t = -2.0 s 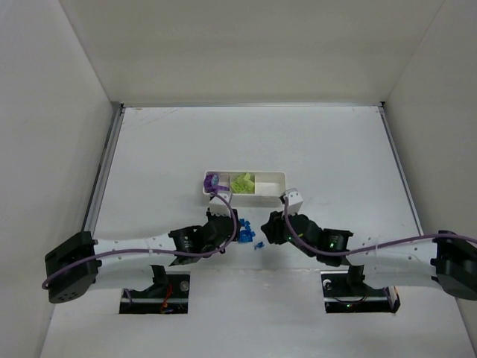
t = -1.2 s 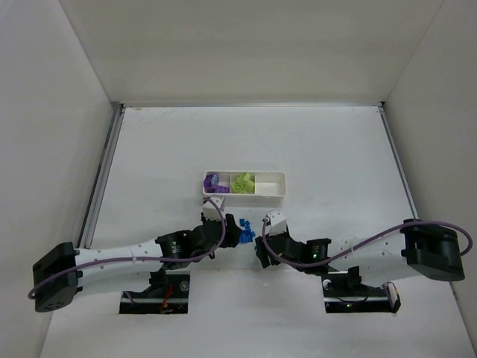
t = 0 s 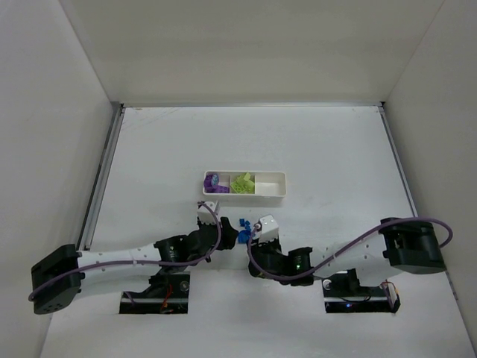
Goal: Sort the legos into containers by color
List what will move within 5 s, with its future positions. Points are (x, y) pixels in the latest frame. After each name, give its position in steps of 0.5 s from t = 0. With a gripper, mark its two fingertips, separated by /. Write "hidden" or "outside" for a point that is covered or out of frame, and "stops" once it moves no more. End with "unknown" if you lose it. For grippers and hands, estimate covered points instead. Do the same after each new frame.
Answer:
robot's left gripper: (225, 229)/(237, 231) (227, 229)/(239, 232) (227, 230)/(239, 233) (225, 231)/(237, 233) (224, 231)/(236, 233) (225, 232)/(237, 235) (227, 236)/(240, 239) (228, 236)/(238, 238) (231, 233)/(239, 234) (236, 233)/(241, 234) (240, 231)/(242, 232)
robot's right gripper: (248, 250)/(261, 245) (251, 268)/(263, 261) (252, 267)/(255, 266) (251, 267)/(259, 263) (248, 259)/(253, 257) (255, 256)/(259, 255) (278, 196)/(282, 197) (273, 181)/(277, 181) (270, 181)/(281, 181) (276, 198)/(287, 198) (282, 205)/(291, 205)

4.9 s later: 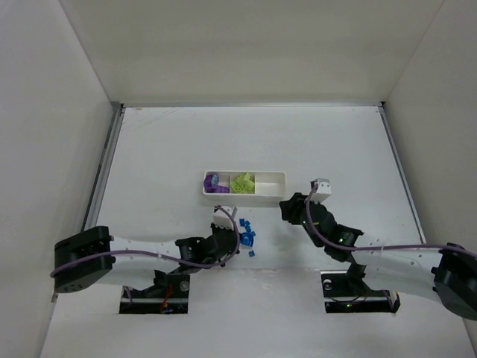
blue arch lego: (247, 239) (253, 209) hidden hidden (269, 186) stops
robot's left gripper: (240, 234)/(242, 234) (245, 204)/(247, 205) (266, 178)/(269, 178) (260, 184)/(266, 185) (230, 209)/(236, 210) (223, 217)/(229, 217) (222, 217)/(229, 217) (224, 220)/(232, 220) (235, 221)/(243, 222) (238, 221)/(246, 222) (240, 221)/(247, 222)
robot's right gripper: (281, 202)/(290, 203) (286, 206)/(295, 207) (288, 206)/(297, 207) (274, 226)/(279, 225) (246, 254)/(256, 248) (239, 254)/(247, 250) (243, 257)/(251, 254) (247, 255)/(252, 253) (265, 201)/(270, 201) (269, 182)/(280, 182) (261, 198)/(273, 196)

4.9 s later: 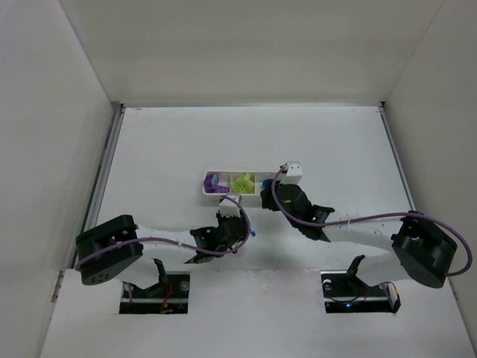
robot's left gripper: (239, 221)/(247, 222) (242, 222)/(248, 223) (241, 220)/(246, 220) (245, 210)/(250, 211) (260, 184)/(264, 184) (266, 183)/(277, 184) (244, 195)/(253, 196) (224, 217)/(232, 217) (219, 223)/(228, 223) (223, 226)/(233, 227) (228, 224)/(238, 225)
robot's right gripper: (262, 192)/(274, 191) (258, 210)/(270, 208) (260, 216)/(271, 214) (265, 219)/(277, 218) (268, 223)/(279, 222) (270, 227)/(281, 226) (252, 238)/(266, 233) (245, 231)/(256, 227) (245, 226)/(249, 225) (267, 190)/(271, 190) (270, 178)/(280, 178)

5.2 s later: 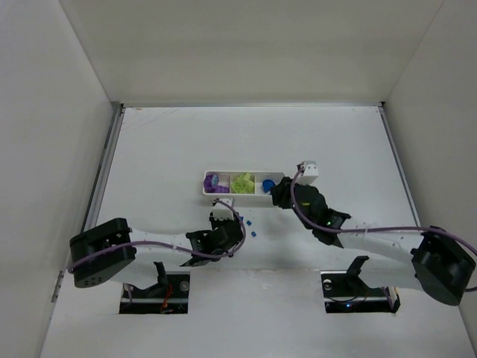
small blue lego: (241, 219) hidden hidden hidden hidden (279, 191) (279, 191) (279, 191) (279, 191) hidden hidden
robot's left gripper: (230, 223)/(240, 224) (236, 218)/(244, 218) (239, 216)/(243, 217) (263, 189)/(268, 189) (269, 180)/(280, 182) (240, 203)/(249, 204) (229, 215)/(238, 216) (227, 220)/(236, 221) (229, 225)/(238, 226) (239, 225)/(249, 227) (243, 225)/(253, 226)
robot's right gripper: (271, 187)/(281, 187) (269, 214)/(278, 212) (272, 214)/(281, 213) (293, 206)/(299, 207) (292, 208)/(298, 209) (263, 235)/(270, 232) (250, 242)/(260, 237) (248, 235)/(255, 232) (252, 222)/(254, 221) (273, 183)/(280, 182) (273, 192)/(286, 191)

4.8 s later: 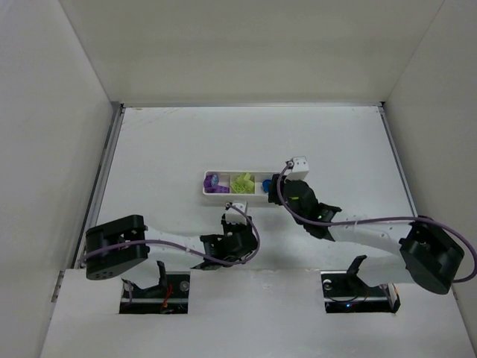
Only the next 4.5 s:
robot's left gripper: (241, 224)/(251, 226) (247, 223)/(256, 224) (249, 218)/(255, 219) (256, 216)/(260, 217) (265, 178)/(269, 178) (252, 183)/(280, 185) (211, 199)/(238, 199) (165, 213)/(189, 199) (157, 217)/(179, 199) (160, 216)/(182, 200)
robot's right gripper: (269, 185)/(282, 183) (280, 198)/(292, 197) (281, 198)/(293, 198) (285, 197)/(297, 197) (295, 193)/(305, 195) (294, 194)/(305, 196) (295, 193)/(309, 196) stops

